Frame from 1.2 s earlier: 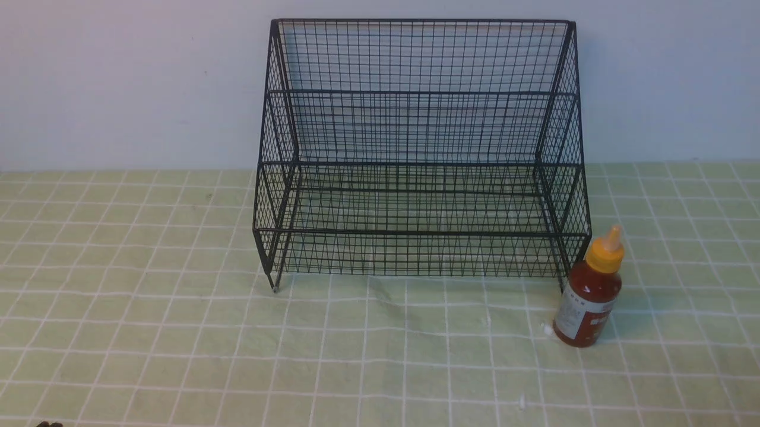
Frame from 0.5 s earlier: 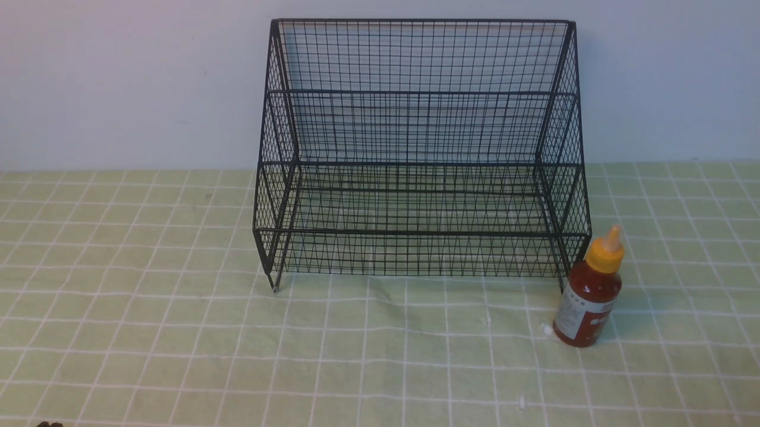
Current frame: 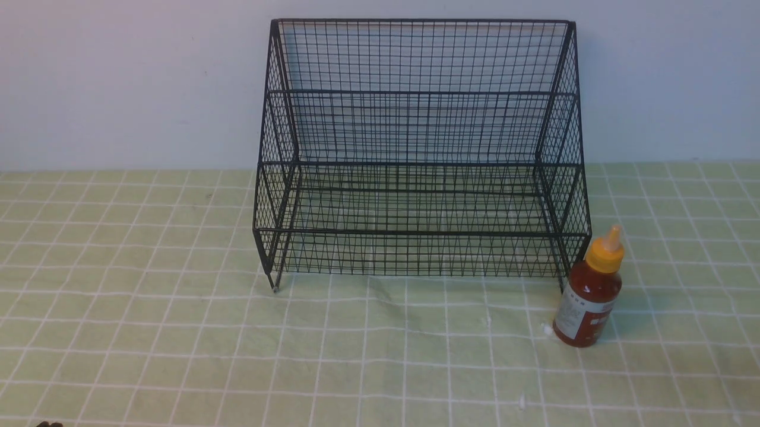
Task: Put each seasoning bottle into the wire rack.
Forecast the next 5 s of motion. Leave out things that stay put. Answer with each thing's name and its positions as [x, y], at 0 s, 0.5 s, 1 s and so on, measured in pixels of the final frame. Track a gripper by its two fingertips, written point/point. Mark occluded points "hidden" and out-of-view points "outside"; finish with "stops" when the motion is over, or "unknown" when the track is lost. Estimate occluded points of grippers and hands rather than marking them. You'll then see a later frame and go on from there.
red sauce bottle with yellow cap: [589, 295] [589, 295] [589, 295] [594, 288] [606, 268] [619, 249] [581, 128] [557, 139] [566, 152] [545, 164] [531, 198]
robot's right gripper: outside outside outside [624, 234]/[673, 224] [571, 261]/[618, 246] [612, 207]/[643, 198] [576, 69]/[607, 61] [525, 71]/[552, 64] [556, 92]/[585, 82] [530, 115]/[558, 106] [517, 150]/[542, 142]

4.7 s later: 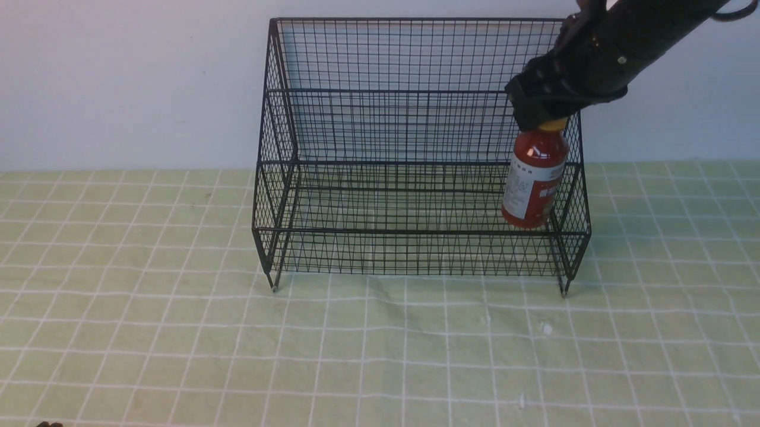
red sauce bottle with yellow cap: [536, 170] [529, 207] [525, 211] stops
robot's right gripper: [524, 120]/[550, 111] [513, 170]/[538, 162] [513, 168]/[554, 159] outside outside outside outside outside stops

